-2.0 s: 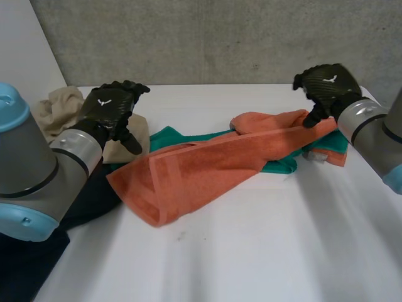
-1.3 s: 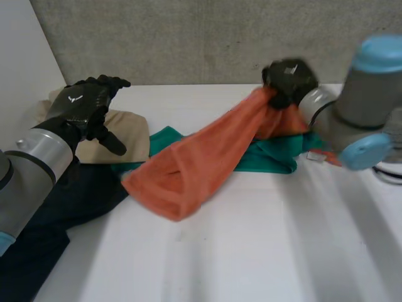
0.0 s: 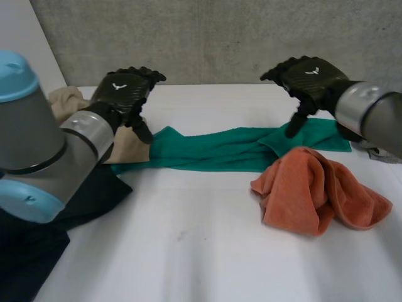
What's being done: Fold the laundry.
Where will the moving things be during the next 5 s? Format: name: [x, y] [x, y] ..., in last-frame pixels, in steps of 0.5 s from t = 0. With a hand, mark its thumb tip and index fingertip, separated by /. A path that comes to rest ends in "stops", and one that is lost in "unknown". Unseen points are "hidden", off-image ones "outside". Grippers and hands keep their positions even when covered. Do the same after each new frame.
orange towel: [316, 193] [311, 205] [311, 205] [311, 205] [311, 205] [311, 205] [311, 205] [311, 205] [311, 205] [311, 205] [306, 203]
green towel: [231, 148] [231, 148] [231, 148] [177, 106] [92, 199] [92, 199] [59, 164] [47, 156] [50, 167] [36, 160] [40, 165]
left robot hand: [149, 140]/[164, 79] [119, 147]/[128, 81] [111, 154]/[119, 89] [79, 135]/[75, 65] [24, 111]/[3, 30] [105, 211]/[128, 153] outside outside [68, 226]/[86, 180] [54, 198]/[69, 155] [136, 201]/[158, 137]
right robot hand: [289, 134]/[262, 78] [225, 158]/[206, 115] [225, 164]/[215, 135] [171, 70]/[156, 45] [123, 126]/[81, 55] [285, 164]/[258, 110] [324, 164]/[298, 108] [338, 174]/[313, 117] [335, 188]/[310, 134] [341, 192]/[315, 137] [340, 209]/[303, 170]

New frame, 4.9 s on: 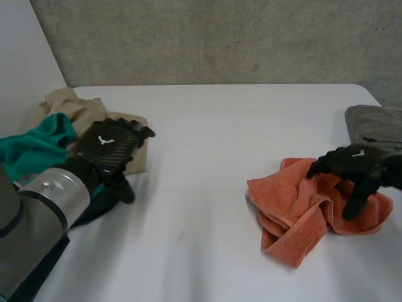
orange towel: [311, 205] [287, 194] [263, 184] [237, 175] [211, 145] [213, 33] [204, 117] [198, 168] [200, 164] [227, 126] [241, 41]
green towel: [39, 165] [42, 167] [45, 168] stops
left robot hand: [129, 199]/[153, 133] [164, 206]/[177, 153] [198, 212]/[202, 172] [211, 205]/[209, 178] [151, 138]/[156, 118] [132, 77]/[143, 47] [121, 152]/[133, 123] [120, 207]/[134, 175] [127, 191]/[137, 173] [108, 82]/[111, 62] outside
right robot hand: [347, 216]/[309, 176] [310, 181]/[281, 148] [273, 147]/[253, 120] [252, 127]/[240, 106] [289, 133]/[282, 117] [293, 60]/[288, 38] [280, 137]/[272, 119] [271, 185]/[261, 169] [273, 183]/[263, 168] [318, 92]/[309, 73] [333, 25]/[324, 16]

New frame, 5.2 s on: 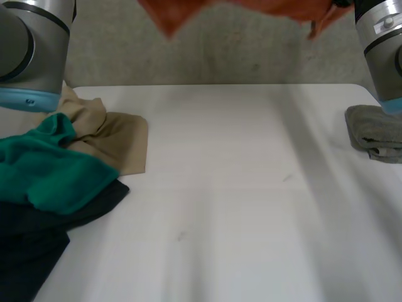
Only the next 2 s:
orange towel: [245, 3] [224, 150] [241, 157] [196, 133] [209, 135]
left robot hand: outside [126, 142]/[131, 128] [122, 118]/[124, 106] [128, 57]/[129, 41] [113, 72]/[114, 56]
right robot hand: [335, 2]/[327, 0] [278, 159]/[264, 141] [318, 179]/[308, 133] [304, 199]/[293, 168] [342, 118]/[336, 98]

